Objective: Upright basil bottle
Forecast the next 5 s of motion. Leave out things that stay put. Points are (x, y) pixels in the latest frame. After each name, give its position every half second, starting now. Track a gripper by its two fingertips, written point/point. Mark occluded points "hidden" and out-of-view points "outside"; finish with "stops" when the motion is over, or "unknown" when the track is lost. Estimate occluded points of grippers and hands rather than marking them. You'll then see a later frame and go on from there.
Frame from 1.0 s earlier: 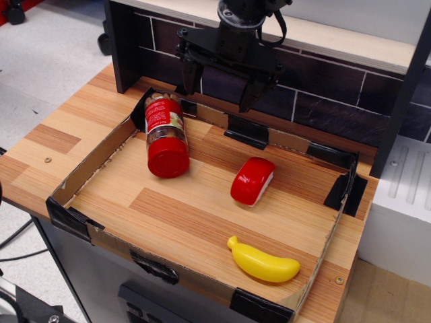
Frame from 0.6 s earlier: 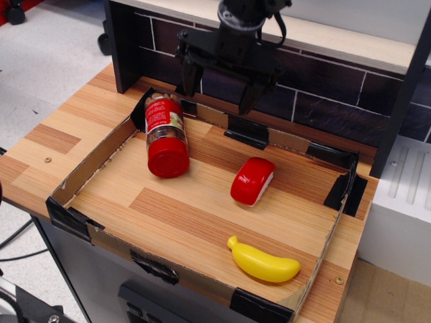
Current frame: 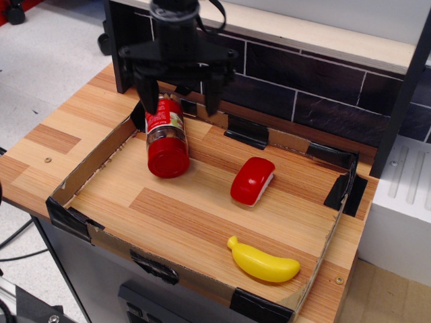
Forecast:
basil bottle with red lid: (166, 135) (166, 135) (166, 135) (165, 135) (167, 135) (167, 133) (164, 127) (160, 115) (151, 100) (155, 118) (161, 136)
black robot gripper: (152, 113)/(212, 114) (131, 143)/(190, 133) (136, 153)/(193, 141) (139, 167)/(193, 156) (144, 178)/(198, 169) (143, 175)/(197, 170) (137, 159)/(192, 157) (129, 137)/(187, 135) (120, 112)/(181, 111) (123, 121)/(185, 123) (128, 135)/(189, 136)

